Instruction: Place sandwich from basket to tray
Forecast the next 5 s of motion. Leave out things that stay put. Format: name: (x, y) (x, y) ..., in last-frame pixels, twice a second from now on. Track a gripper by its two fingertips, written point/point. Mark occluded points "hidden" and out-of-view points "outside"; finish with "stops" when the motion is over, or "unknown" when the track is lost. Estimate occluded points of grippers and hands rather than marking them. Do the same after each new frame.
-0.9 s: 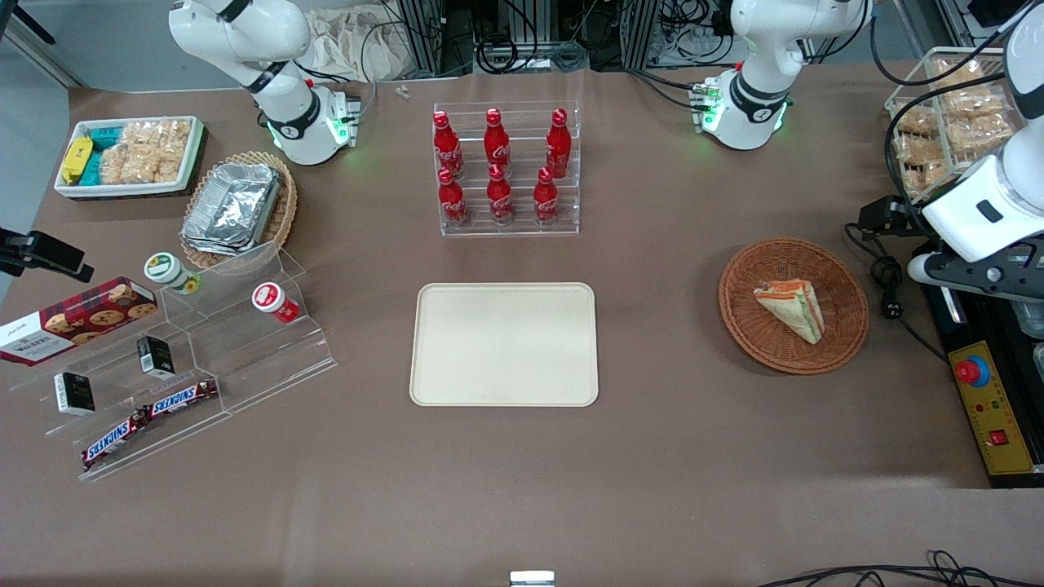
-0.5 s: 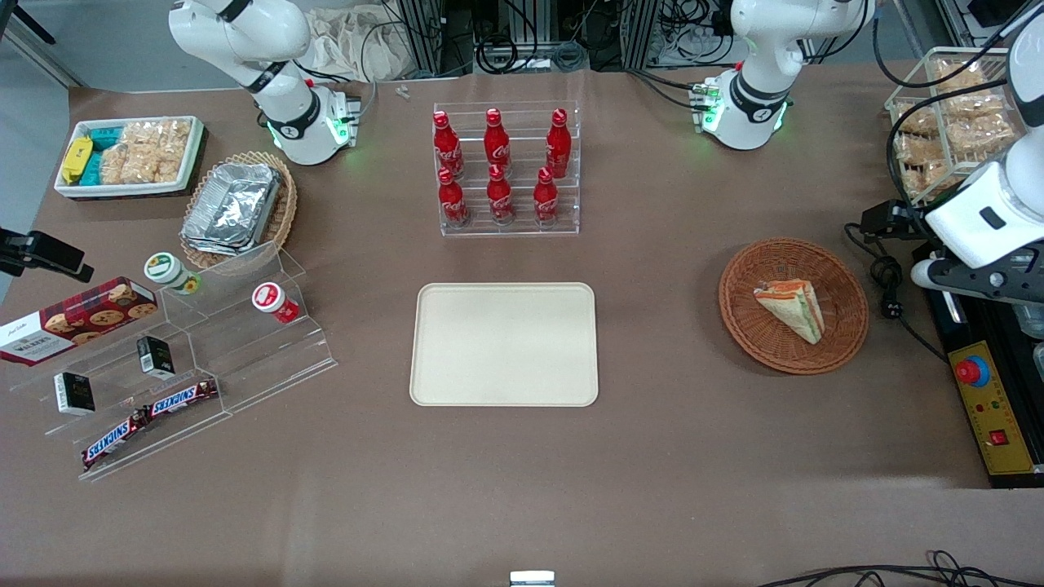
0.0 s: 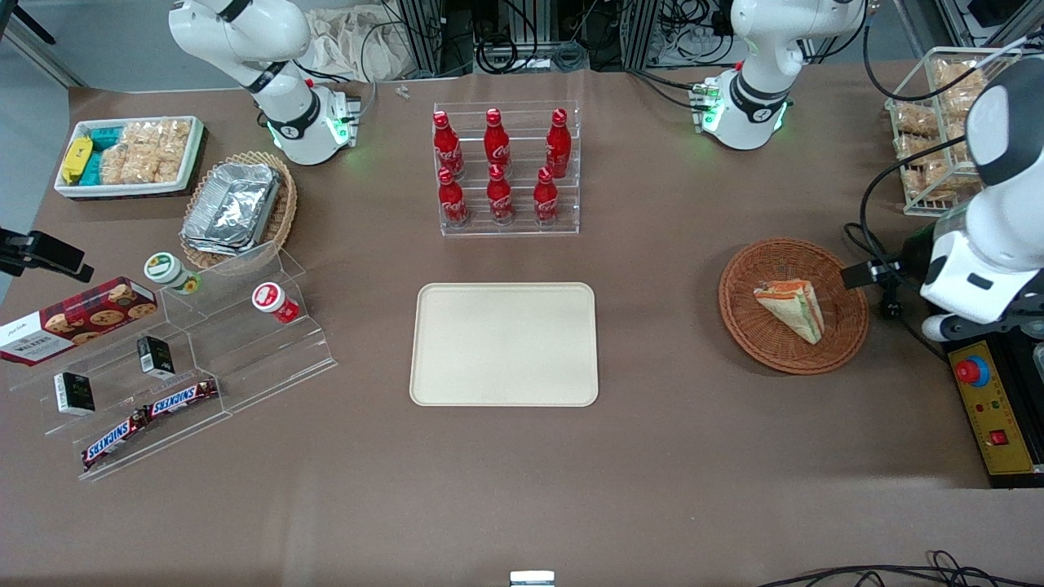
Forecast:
wrapped triangular sandwich: (793, 307) (793, 307) (793, 307) (793, 307) (793, 307) (791, 308) (796, 312) (765, 293) (666, 310) (566, 327) (567, 336)
gripper: (849, 291)/(908, 274) (847, 307)/(884, 275) (820, 330)/(838, 291) (804, 326)/(818, 287) (793, 322)/(807, 284) (790, 326)/(800, 298) (801, 324)/(807, 311) (770, 294)/(777, 286) (603, 286)/(613, 283) (551, 314)/(561, 313) (559, 327)/(567, 327)

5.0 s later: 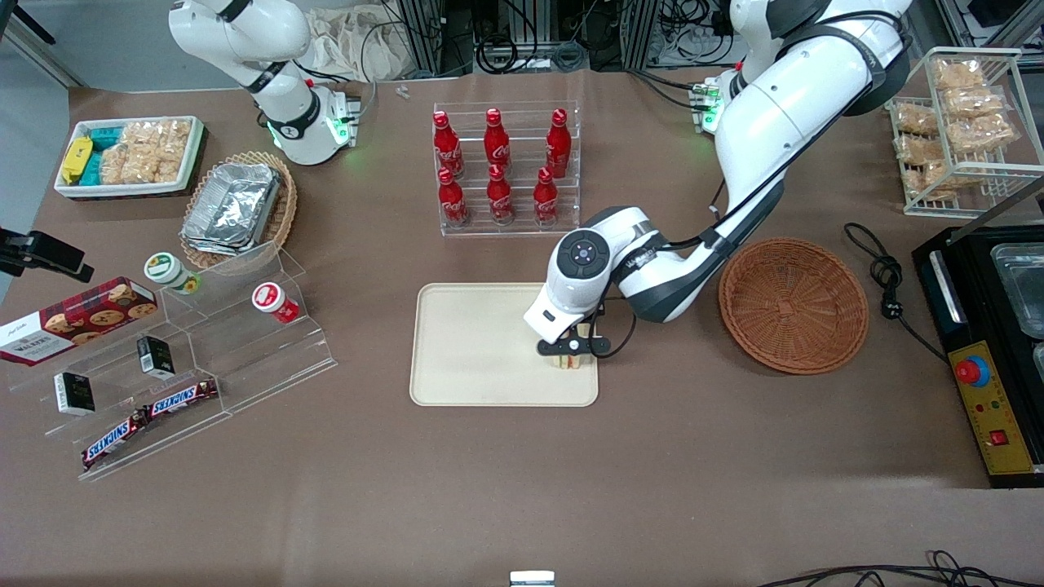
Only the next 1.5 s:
gripper: (560, 326)/(568, 326) (535, 334)/(567, 333) (551, 323)/(603, 318) (626, 287)/(682, 289)

